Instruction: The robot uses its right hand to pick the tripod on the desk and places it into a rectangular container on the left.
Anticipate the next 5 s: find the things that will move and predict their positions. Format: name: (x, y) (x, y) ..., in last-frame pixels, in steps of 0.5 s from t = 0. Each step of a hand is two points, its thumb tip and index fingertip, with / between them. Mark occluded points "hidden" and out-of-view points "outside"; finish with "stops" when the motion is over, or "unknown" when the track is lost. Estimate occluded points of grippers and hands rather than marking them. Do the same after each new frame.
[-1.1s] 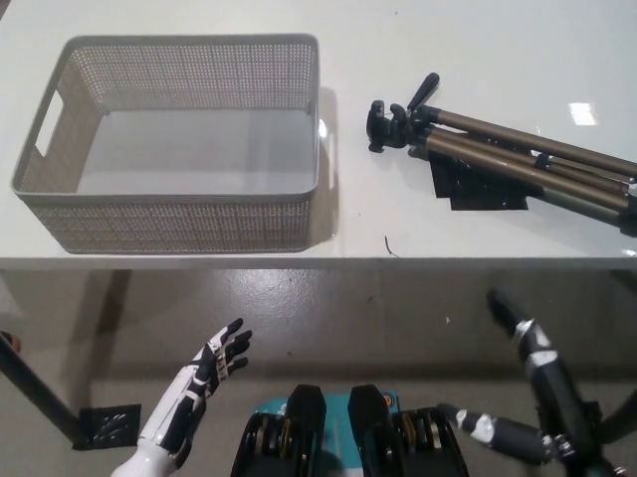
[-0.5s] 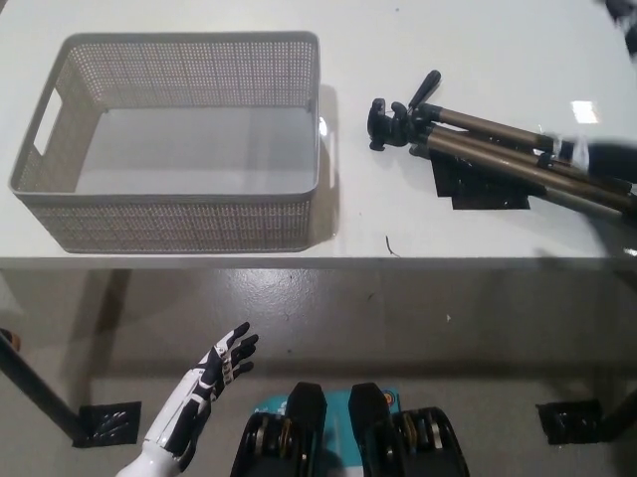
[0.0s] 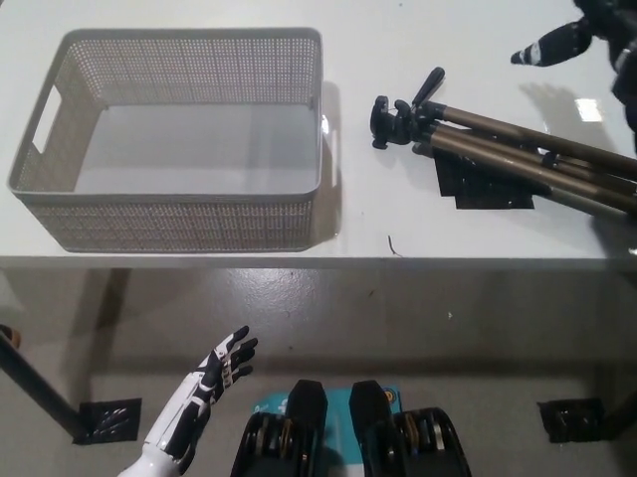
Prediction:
folded bronze and black tripod: (524, 164) (524, 164) (524, 164) (524, 164) (524, 167) (525, 179) (524, 176) (524, 168) (522, 162) (514, 162) (501, 156)
left robot hand: (226, 359)/(247, 328) (225, 364)/(246, 335) (220, 370)/(241, 340) (215, 372)/(235, 343) (210, 382)/(230, 353) (207, 392)/(226, 363) (206, 391)/(225, 361) (203, 389)/(222, 360) (202, 391)/(221, 361) (201, 392)/(220, 362) (198, 398)/(218, 369)
right robot hand: (512, 60)/(548, 0) (457, 97)/(461, 12) (446, 110)/(428, 29) (458, 139)/(441, 61) (472, 192)/(458, 114) (485, 218)/(473, 147) (474, 209)/(476, 142) (475, 173)/(482, 121) (481, 156)/(490, 106) (482, 129)/(506, 94) (488, 85)/(506, 76)

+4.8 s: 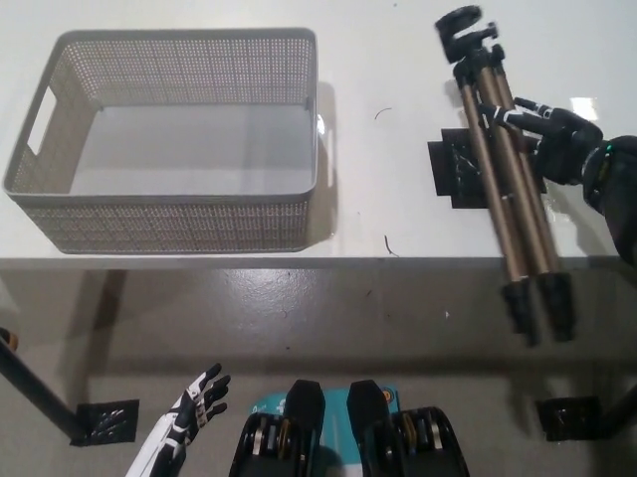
folded bronze and black tripod: (506, 173) (495, 131) (492, 48) (383, 59) (253, 139) (255, 155) (275, 154) stops
left robot hand: (200, 395)/(219, 365) (196, 403)/(216, 375) (195, 416)/(215, 387) (197, 423)/(216, 394) (203, 422)/(223, 394) (211, 421)/(232, 393) (219, 428)/(240, 399) (219, 433)/(240, 403) (219, 435)/(240, 406) (221, 421)/(242, 393) (216, 383)/(236, 353)
right robot hand: (479, 108)/(515, 100) (501, 51)/(494, 39) (493, 0)/(490, 0) (361, 0)/(370, 0) (172, 63)/(204, 42) (193, 113)/(203, 47) (198, 77)/(184, 0) outside outside (551, 182)/(630, 65) (484, 328)/(548, 216)

